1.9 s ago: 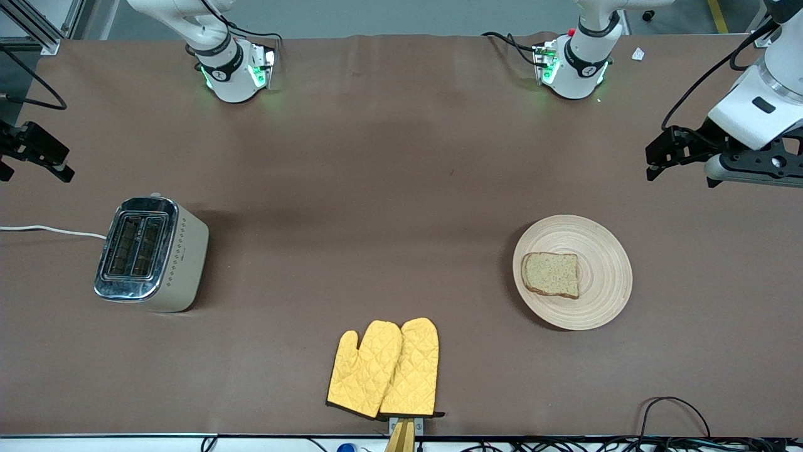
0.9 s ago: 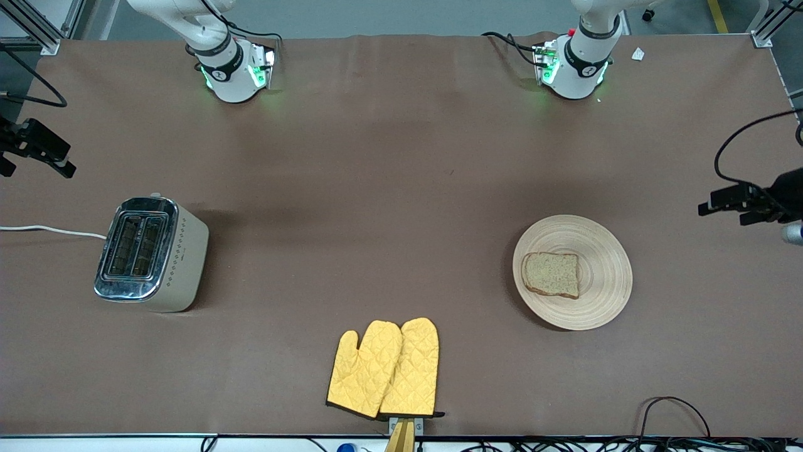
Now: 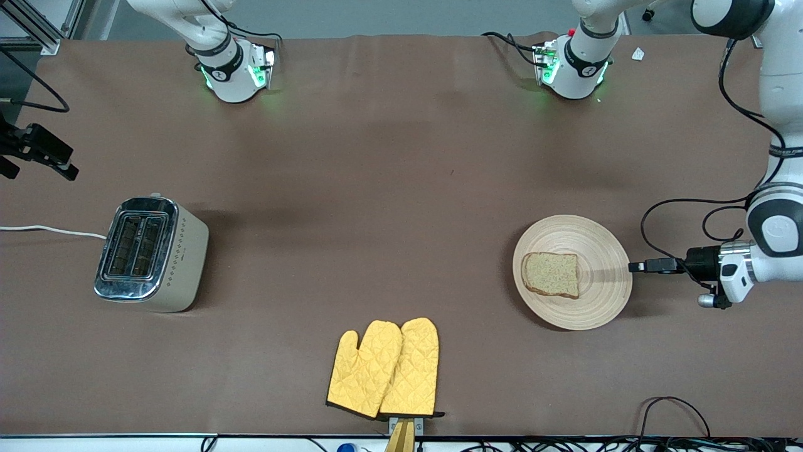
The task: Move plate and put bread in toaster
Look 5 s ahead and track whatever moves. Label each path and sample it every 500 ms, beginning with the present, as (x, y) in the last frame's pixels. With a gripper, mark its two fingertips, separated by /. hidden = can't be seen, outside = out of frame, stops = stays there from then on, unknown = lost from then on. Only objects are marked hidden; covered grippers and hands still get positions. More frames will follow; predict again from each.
round wooden plate: (572, 272) (572, 272) (572, 273) (571, 274) (524, 275) (448, 274) (387, 271) (359, 267) (332, 263) stops
slice of bread: (551, 274) (551, 274) (550, 274) (549, 275) (501, 276) (426, 276) (366, 273) (340, 270) (313, 267) stops
robot's left gripper: (629, 268)/(642, 269) (615, 275)/(627, 277) (615, 277)/(619, 279) (616, 278)/(618, 280) (581, 286)/(583, 287) (489, 282)/(491, 283) (413, 274)/(415, 275) (375, 264)/(378, 265) (366, 261)/(375, 263) (379, 273)/(401, 279) (433, 282)/(453, 290)
robot's right gripper: (20, 175)/(74, 177) (20, 175)/(75, 177) (20, 175)/(75, 177) (21, 175)/(75, 177) (25, 174)/(79, 176) (28, 173)/(81, 175) (54, 177)/(105, 175) (103, 204)/(147, 203) (164, 245)/(203, 243) (229, 265)/(264, 266) (252, 267)/(284, 270)

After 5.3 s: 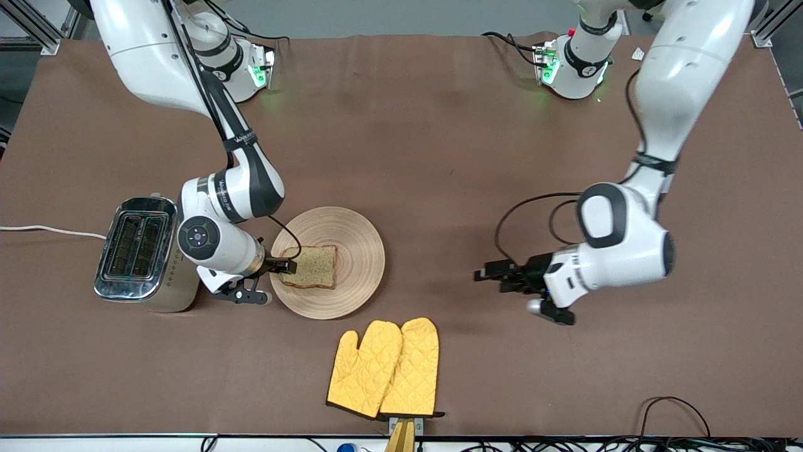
slice of bread: (309, 266) (309, 266) (309, 266) (309, 266) (309, 266) (309, 266) (309, 266) (308, 267) (303, 268) (269, 263) (210, 257)
robot's left gripper: (473, 277)/(496, 287) (567, 254)/(599, 268) (623, 213)/(669, 223) (637, 189)/(688, 195) (638, 186)/(689, 192) (637, 185)/(690, 191) (652, 188)/(705, 192) (656, 189)/(709, 193) (660, 189)/(714, 192) stops
robot's right gripper: (259, 267)/(290, 270) (263, 266)/(290, 271) (270, 265)/(293, 269) (272, 264)/(293, 268) (276, 265)/(294, 269) (278, 266)/(293, 269) (283, 267)/(289, 269) (284, 268)/(286, 268) (281, 265)/(283, 265) (250, 258)/(252, 258) (180, 244)/(183, 244)

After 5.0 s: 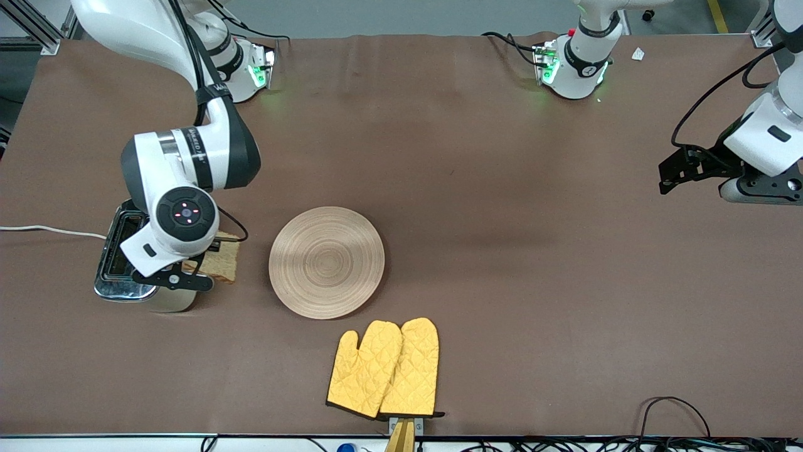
slice of bread: (210, 257) hidden (130, 225) (123, 230) (124, 235) (130, 238) (137, 242) (139, 244) (140, 246) hidden (141, 247)
robot's right gripper: (183, 245)/(186, 245) (143, 221)/(145, 222) (105, 216)/(108, 217) (102, 225)/(104, 225) (102, 232)/(105, 233) (107, 236)/(109, 236) (123, 236)/(125, 237) (126, 238)/(149, 243) (129, 238)/(171, 249) (115, 219)/(165, 236) (81, 199)/(134, 219)

